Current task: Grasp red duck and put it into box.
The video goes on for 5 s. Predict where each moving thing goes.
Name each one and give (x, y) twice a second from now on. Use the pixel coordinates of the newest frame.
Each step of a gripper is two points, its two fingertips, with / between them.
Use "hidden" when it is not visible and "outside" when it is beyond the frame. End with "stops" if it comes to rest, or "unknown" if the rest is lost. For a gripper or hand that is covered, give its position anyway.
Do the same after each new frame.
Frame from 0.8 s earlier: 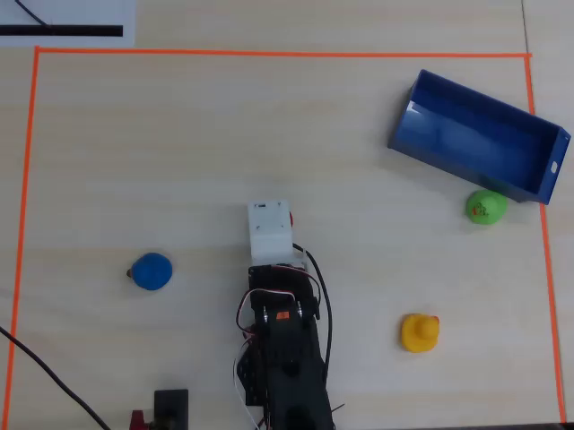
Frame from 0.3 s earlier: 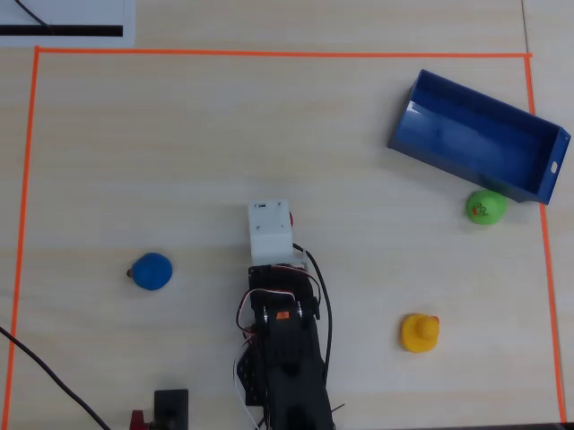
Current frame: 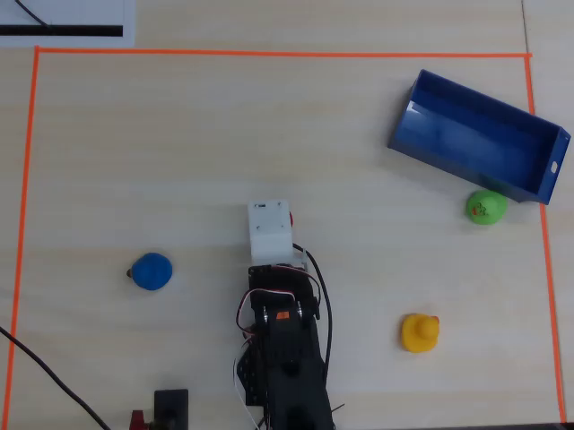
red duck: (274, 220) (274, 220) (274, 220) (274, 220) hidden hidden (274, 220) (274, 220) (278, 220) (294, 193) (340, 150)
gripper: (275, 267)/(275, 267) (275, 267)/(275, 267) (275, 267)/(275, 267) (275, 267)/(275, 267) (279, 267)/(278, 267) (282, 266)/(281, 266) (288, 238)/(252, 238) (290, 216)/(253, 215) (292, 222)/(264, 221) (294, 220)/(287, 219) (342, 144)/(336, 141)

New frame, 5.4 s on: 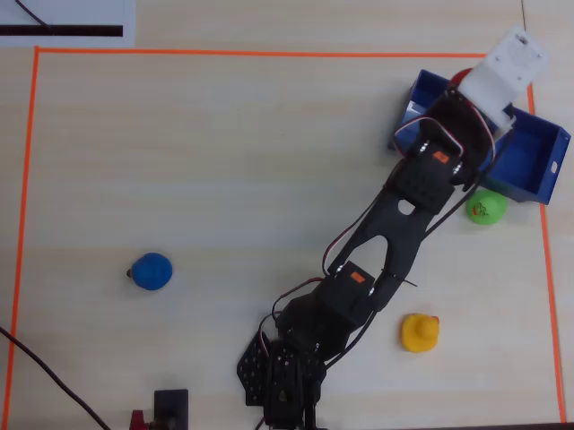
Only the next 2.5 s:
red duck: (467, 86) (468, 101) (469, 115) (470, 130) stops
gripper: (478, 97)/(473, 92) (478, 144)/(474, 139) (498, 127)/(483, 102) (422, 108)/(422, 108) (283, 244)/(283, 244) (281, 266)/(281, 266)

